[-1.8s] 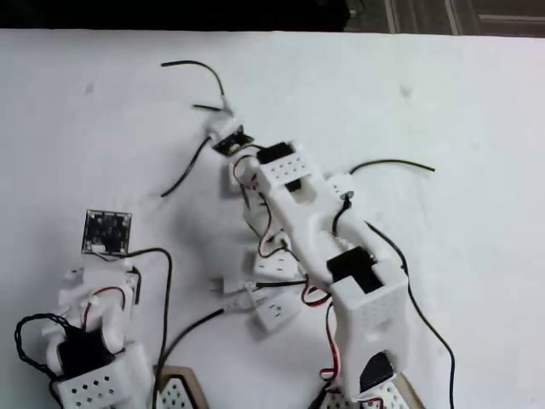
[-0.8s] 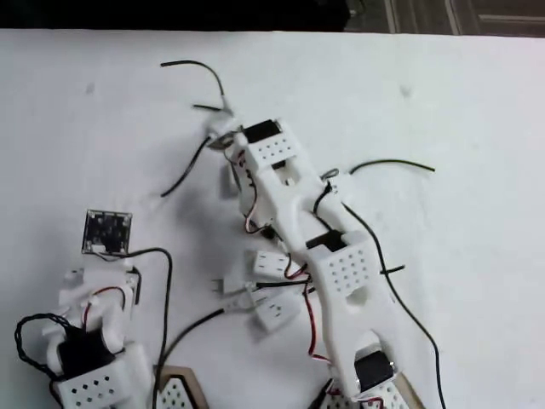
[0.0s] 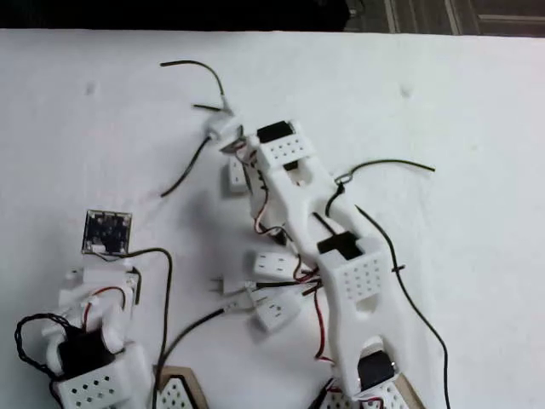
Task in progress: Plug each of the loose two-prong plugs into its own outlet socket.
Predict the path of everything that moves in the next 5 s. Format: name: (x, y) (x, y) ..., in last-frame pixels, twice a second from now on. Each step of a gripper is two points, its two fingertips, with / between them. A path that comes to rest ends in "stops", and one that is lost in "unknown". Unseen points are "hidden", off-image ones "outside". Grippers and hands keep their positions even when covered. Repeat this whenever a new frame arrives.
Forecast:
white socket with plug inserted: (222, 125) (222, 125) (222, 125) (222, 125) (222, 125) (222, 125) (222, 125) (222, 125) (226, 126) (230, 127) (236, 130)
white plug with black cord: hidden hidden hidden (302, 221) (326, 216) (338, 212) (343, 208) (343, 208) (343, 208) (345, 208) (352, 208)
left gripper: (119, 281)/(135, 283) (119, 281)/(135, 283) (119, 281)/(135, 283) (126, 277)/(145, 279) (147, 251)/(177, 256) (180, 207)/(215, 216) (221, 176)/(255, 184) (227, 170)/(260, 178) (227, 168)/(259, 175) (222, 167)/(253, 175) (201, 174)/(228, 187)
right gripper: (282, 241)/(296, 233) (282, 243)/(297, 235) (284, 240)/(299, 233) (297, 232)/(313, 226) (320, 226)/(337, 222) (331, 220)/(348, 218) (336, 216)/(353, 214) (336, 216)/(353, 214) (336, 216)/(353, 214) (337, 215)/(354, 214) (343, 215)/(360, 214)

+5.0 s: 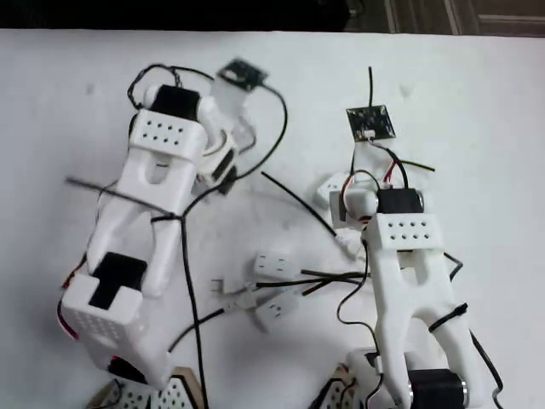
white plug with black cord: (352, 208) (346, 211) (340, 215) (334, 218) (303, 244) (269, 260) (243, 270) (233, 276) (229, 277) (208, 258) (185, 255)
left gripper: (201, 174)/(228, 187) (187, 186)/(215, 199) (173, 198)/(202, 211) (158, 210)/(188, 223) (151, 216)/(184, 222) (155, 208)/(188, 210) (167, 199)/(197, 214) (186, 213)/(212, 247) (180, 220)/(206, 252) (79, 233)/(104, 233) (72, 256)/(94, 251)
right gripper: (343, 215)/(360, 214) (338, 218)/(355, 217) (332, 222)/(349, 220) (326, 226)/(343, 223) (296, 250)/(312, 244) (261, 265)/(276, 256) (237, 277)/(251, 266) (227, 283)/(240, 271) (223, 283)/(236, 271) (202, 264)/(215, 253) (178, 263)/(192, 251)

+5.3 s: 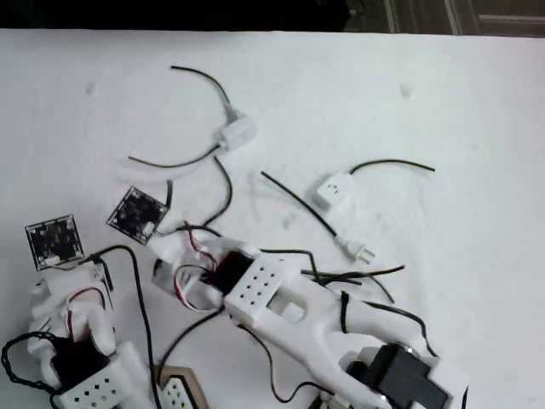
white socket with black cord: (185, 249) (185, 249) (185, 249) (185, 249) (185, 249) (185, 249) (185, 249) (185, 249) (182, 226) (174, 167) (179, 140)
white plug with black cord: (171, 256) (173, 255) (175, 255) (176, 256) (175, 258) (175, 258) (175, 258) (175, 258) (173, 231) (166, 174) (172, 150)
left gripper: (83, 271)/(104, 268) (83, 271)/(104, 268) (83, 271)/(104, 268) (83, 271)/(104, 268) (94, 273)/(112, 271) (129, 277)/(157, 279) (150, 281)/(181, 292) (152, 264)/(182, 274) (159, 236)/(187, 247) (156, 181)/(181, 190) (164, 156)/(188, 164)
right gripper: (163, 265)/(178, 253) (165, 263)/(180, 251) (169, 262)/(182, 251) (169, 263)/(183, 251) (174, 267)/(192, 249) (250, 226)/(270, 213) (293, 236)/(314, 227) (293, 236)/(314, 227) (299, 235)/(320, 226) (307, 234)/(328, 226) (307, 233)/(329, 226)

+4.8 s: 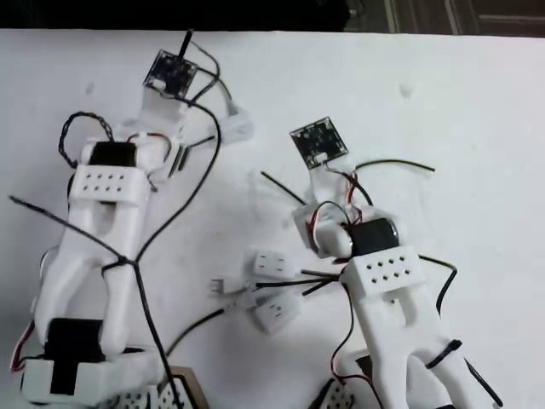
white socket with black cord: (170, 130) (192, 157) (195, 161) stops
white plug with black cord: (163, 141) (186, 165) (189, 170) stops
white plug with black cord: (352, 247) (352, 247) (352, 247) (352, 247) (352, 247) (352, 247) (352, 247) (351, 242) (335, 229) (322, 237) (319, 249)
left gripper: (157, 152)/(181, 160) (175, 162)/(199, 169) (165, 157)/(198, 164) (147, 215)/(170, 220) (133, 247)/(152, 251) (123, 268)/(139, 270) stops
right gripper: (307, 233)/(329, 226) (307, 233)/(329, 226) (307, 233)/(329, 226) (309, 236)/(330, 228) (315, 237)/(336, 229) (324, 238)/(345, 230) (340, 244)/(361, 233) (342, 243)/(360, 234) (329, 236)/(346, 227) (314, 238)/(334, 228) (310, 242)/(332, 231)

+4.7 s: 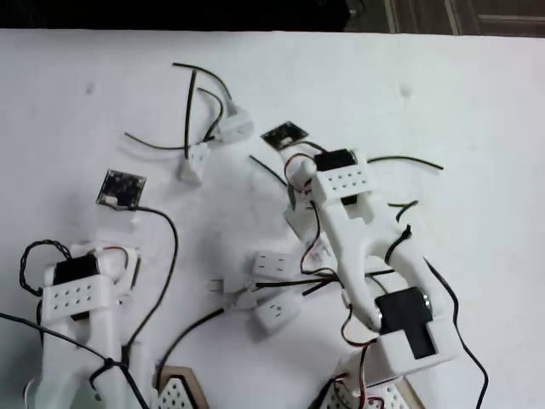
white plug with black cord: (321, 248) (318, 250) (315, 252) (315, 253) (314, 255) (303, 255) (302, 256) (301, 256) (298, 253) (279, 257) (255, 259)
left gripper: (120, 269)/(136, 272) (120, 269)/(136, 272) (120, 269)/(136, 272) (120, 269)/(136, 272) (120, 269)/(136, 272) (120, 269)/(136, 272) (120, 269)/(136, 272) (120, 269)/(136, 272) (120, 267)/(136, 270) (118, 258)/(133, 259) (115, 221)/(127, 221)
right gripper: (309, 243)/(331, 232) (311, 241)/(332, 231) (313, 240)/(333, 230) (312, 241)/(333, 231) (305, 252)/(326, 242) (295, 258)/(314, 248) (295, 260)/(311, 250) (294, 261)/(309, 252) (290, 255)/(305, 246) (271, 260)/(285, 251) (244, 259)/(261, 249)

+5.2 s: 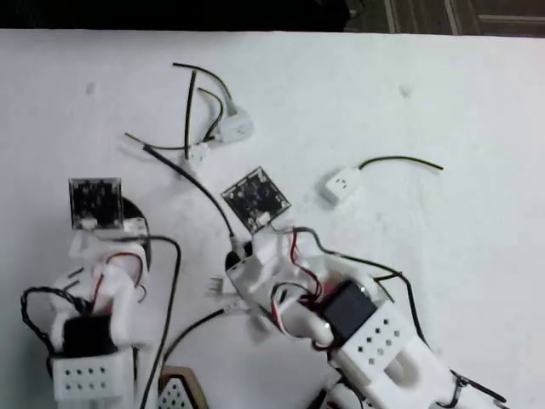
white plug with black cord: (244, 259) (226, 269) (222, 274) (226, 277) (226, 276) (243, 265) (334, 210) (370, 203) (377, 202) (384, 202) (384, 202)
white socket with black cord: (272, 273) (272, 273) (272, 273) (272, 273) (272, 273) (272, 273) (272, 273) (272, 273) (272, 273) (272, 273) (279, 256)
left gripper: (113, 199)/(124, 199) (150, 205)/(159, 203) (189, 229)/(198, 233) (202, 240)/(209, 246) (201, 238)/(209, 244) (198, 235)/(207, 239) (181, 228)/(191, 231) (186, 222)/(215, 247) (227, 233)/(238, 263) (267, 245)/(262, 279) (272, 239)/(269, 269)
right gripper: (232, 257)/(250, 246) (214, 270)/(233, 257) (211, 276)/(229, 264) (216, 280)/(233, 268) (217, 278)/(235, 267) (234, 264)/(253, 256) (324, 204)/(346, 204) (359, 195)/(381, 197) (366, 195)/(388, 197) (373, 194)/(395, 198) (373, 194)/(395, 198)

